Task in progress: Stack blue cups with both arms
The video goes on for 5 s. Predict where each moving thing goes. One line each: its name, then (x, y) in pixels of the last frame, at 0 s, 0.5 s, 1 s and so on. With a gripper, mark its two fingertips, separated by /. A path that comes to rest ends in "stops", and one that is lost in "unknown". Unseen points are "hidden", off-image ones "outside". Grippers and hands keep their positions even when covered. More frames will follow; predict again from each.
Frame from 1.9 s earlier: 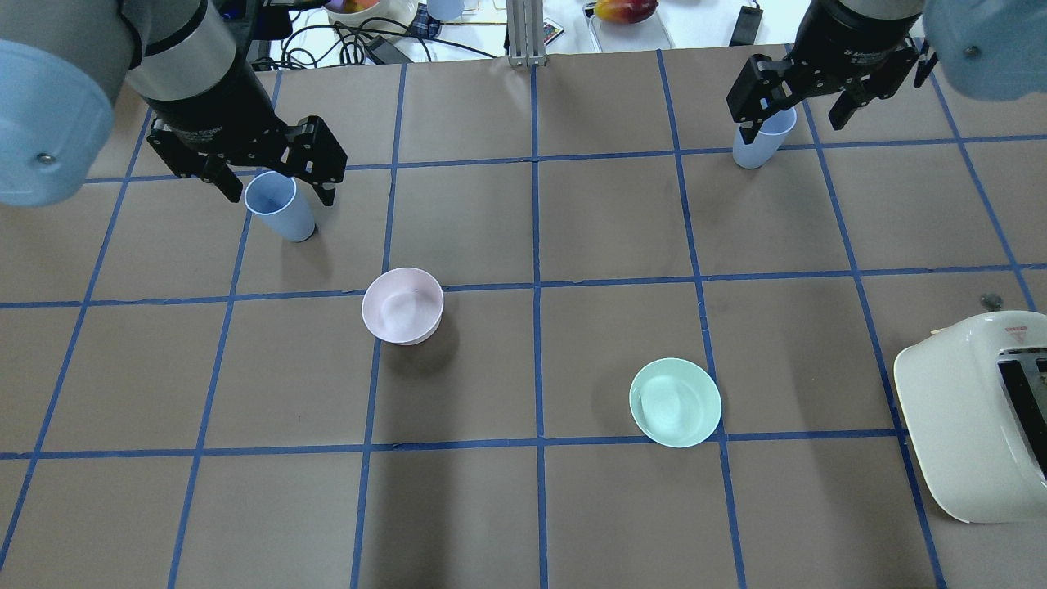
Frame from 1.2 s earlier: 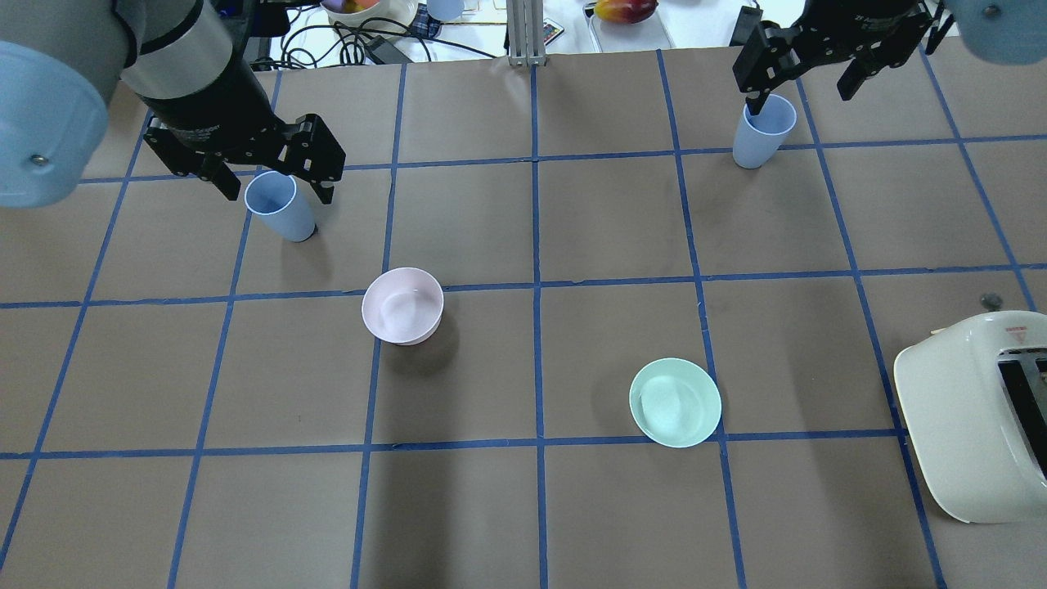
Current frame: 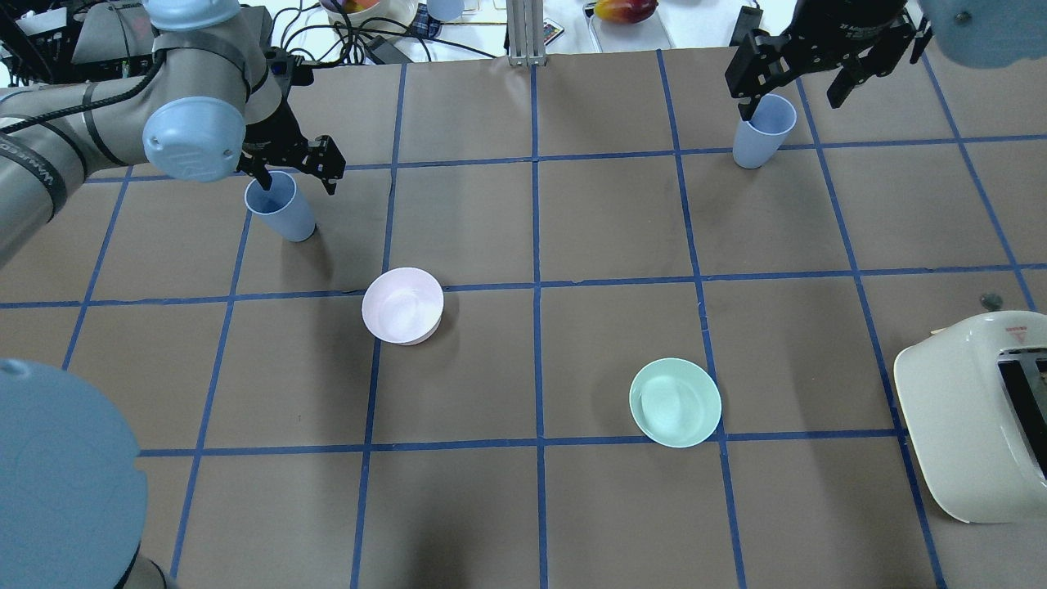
blue cup: (281, 206) (282, 208) (283, 209) (353, 223) (438, 238) (523, 254) (539, 259) stops
blue cup: (762, 131) (762, 131) (762, 131) (762, 131) (762, 131) (762, 131) (762, 131) (762, 131) (766, 125) (743, 114) (683, 123)
robot's left gripper: (270, 185)/(329, 189) (275, 208)/(323, 212) (299, 208)/(303, 208) (352, 187)/(354, 188) (470, 197)/(473, 197) (549, 246)/(552, 247) (549, 258)/(565, 259) (515, 214)/(571, 215) (437, 173)/(510, 166) (293, 193)/(377, 183) (232, 190)/(317, 188)
robot's right gripper: (746, 114)/(827, 103) (743, 116)/(824, 105) (753, 90)/(830, 82) (794, 74)/(861, 72) (790, 88)/(848, 89) (775, 112)/(830, 112) (773, 126)/(821, 125) (782, 127)/(796, 128) (791, 123)/(794, 123) (781, 104)/(784, 104) (711, 116)/(715, 116)

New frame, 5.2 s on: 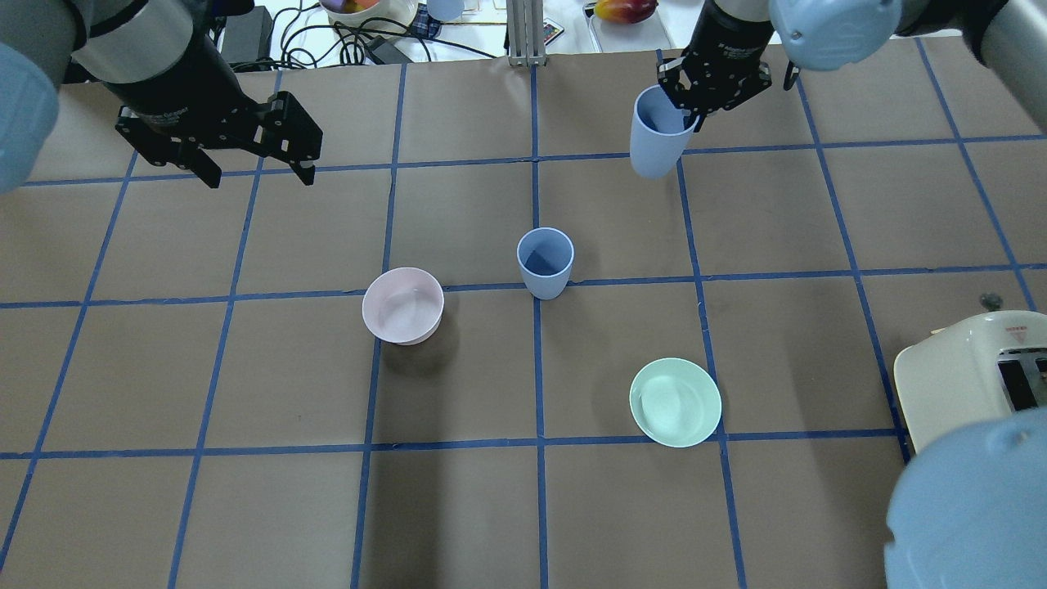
blue cup: (659, 131) (573, 188) (556, 206) (545, 219) (545, 222) (545, 229) (543, 241) stops
robot's right gripper: (687, 129)/(690, 129) (601, 187)/(604, 188) (577, 208)/(581, 208) (575, 215)/(578, 216) (575, 218)/(578, 218) (574, 224)/(577, 224) (570, 233)/(583, 234) (577, 202)/(623, 201) (668, 129)/(744, 121) (752, 131)/(835, 119) (726, 134)/(809, 122)

